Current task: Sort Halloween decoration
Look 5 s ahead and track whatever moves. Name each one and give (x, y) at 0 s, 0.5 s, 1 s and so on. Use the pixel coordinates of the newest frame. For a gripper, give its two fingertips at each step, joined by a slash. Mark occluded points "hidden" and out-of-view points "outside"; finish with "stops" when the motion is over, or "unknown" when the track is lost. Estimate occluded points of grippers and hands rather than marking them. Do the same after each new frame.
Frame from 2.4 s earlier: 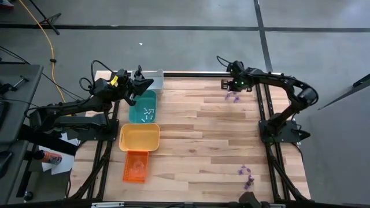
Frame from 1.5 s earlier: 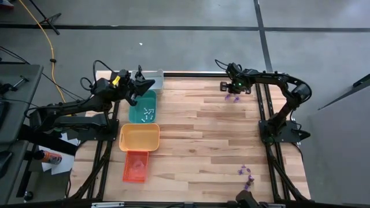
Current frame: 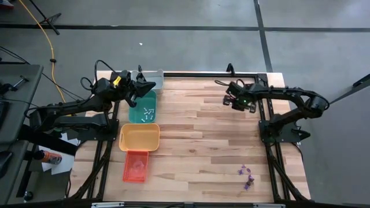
small white bone: hidden hidden (231, 103) (232, 103) (232, 103) (232, 103) (232, 103) hidden hidden (214, 91) (208, 89)
robot's left gripper: (156, 84)/(156, 84) (157, 87)/(157, 87) (158, 90)/(158, 90) (158, 90)/(158, 90) (158, 90)/(158, 90) (158, 90)/(158, 90) (158, 90)/(158, 90) (158, 89)/(158, 89) (158, 89)/(158, 89) (159, 81)/(159, 81) (169, 93)/(169, 93)
robot's right gripper: (234, 109)/(234, 109) (233, 103)/(233, 103) (231, 101)/(234, 104) (232, 100)/(235, 102) (233, 99)/(236, 102) (232, 101)/(235, 103) (231, 103)/(234, 105) (234, 107)/(236, 107) (236, 111)/(236, 111) (220, 96)/(220, 96) (207, 87)/(207, 87)

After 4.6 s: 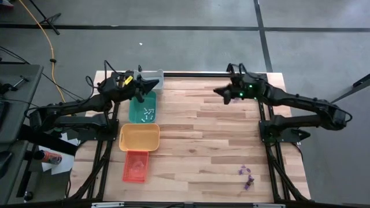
small white bone: (214, 91) (207, 89) (204, 91) (185, 98) (166, 105) (147, 112) stops
robot's left gripper: (159, 82)/(159, 82) (170, 94)/(170, 94) (167, 89)/(167, 89) (156, 76)/(156, 76) (158, 78)/(158, 78) (158, 78)/(158, 78) (159, 79)/(159, 79) (160, 80)/(160, 80) (175, 96)/(175, 96) (178, 104)/(178, 104) (178, 103)/(178, 103)
robot's right gripper: (214, 90)/(214, 90) (207, 88)/(207, 88) (204, 90)/(204, 90) (172, 112)/(172, 112) (147, 109)/(147, 109) (146, 111)/(148, 107) (170, 116)/(170, 110) (197, 116)/(199, 111) (201, 111)/(201, 105) (223, 151)/(224, 147) (251, 183)/(253, 177)

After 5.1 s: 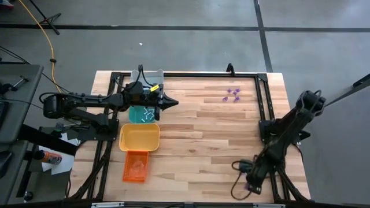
robot's right gripper: (252, 185)/(253, 178) (252, 184)/(253, 176) (250, 181)/(251, 176) (252, 179)/(252, 179) (250, 182)/(251, 178) (247, 179)/(248, 171) (247, 181)/(246, 173) (248, 180)/(247, 172) (247, 176)/(247, 172) stops

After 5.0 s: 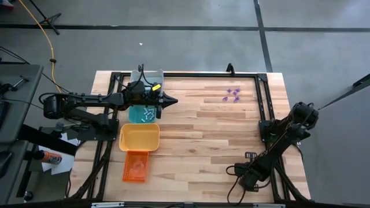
small dark decoration: hidden hidden hidden (193, 87) (193, 89) (193, 92) (191, 94) (168, 92) hidden hidden hidden
robot's left gripper: (178, 101)/(178, 101) (178, 101)/(178, 101) (162, 82)/(162, 82) (156, 82)/(156, 82) (169, 94)/(169, 94) (169, 94)/(169, 94) (167, 92)/(167, 92) (160, 83)/(160, 83) stops
robot's right gripper: (248, 175)/(248, 173) (245, 170)/(245, 167) (213, 135)/(213, 133) (193, 90)/(194, 88) (192, 91)/(193, 88) (192, 93)/(193, 91) (190, 95)/(191, 93) (167, 93)/(168, 91) (153, 83)/(154, 81) (154, 82)/(158, 77) (182, 95)/(184, 89)

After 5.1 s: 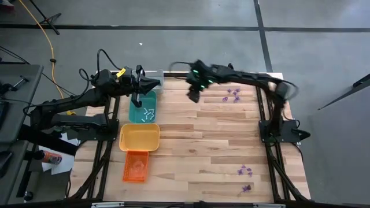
robot's left gripper: (160, 82)/(160, 82) (163, 84)/(163, 84) (171, 88)/(171, 88) (175, 90)/(175, 90) stops
robot's right gripper: (187, 95)/(189, 90) (212, 115)/(215, 112) (232, 166)/(235, 164) (254, 188)/(260, 187) (247, 189)/(253, 188) (249, 186)/(255, 185) (248, 186)/(254, 184) (249, 187)/(255, 185) (252, 188)/(258, 186) (252, 189)/(258, 187) (257, 189)/(258, 188)

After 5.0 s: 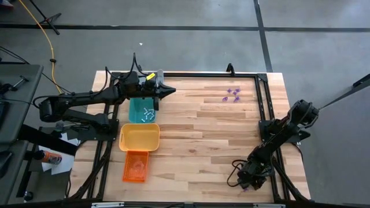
small dark decoration: hidden hidden hidden hidden (184, 87) (183, 87) (182, 87) (161, 88) hidden (151, 82) (151, 82)
robot's left gripper: (175, 90)/(175, 90) (173, 86)/(173, 86) (164, 74)/(164, 74) (164, 75)/(164, 75) (166, 85)/(166, 85) (170, 89)/(170, 89) (156, 66)/(156, 66) (157, 71)/(157, 71) (158, 72)/(158, 72) stops
robot's right gripper: (257, 189)/(258, 188) (255, 192)/(257, 191) (243, 180)/(244, 179) (216, 136)/(216, 135) (184, 89)/(185, 87) (182, 87)/(182, 85) (182, 87)/(182, 86) (161, 87)/(162, 86) (150, 79)/(152, 77) (159, 81)/(163, 77) (181, 94)/(183, 88)

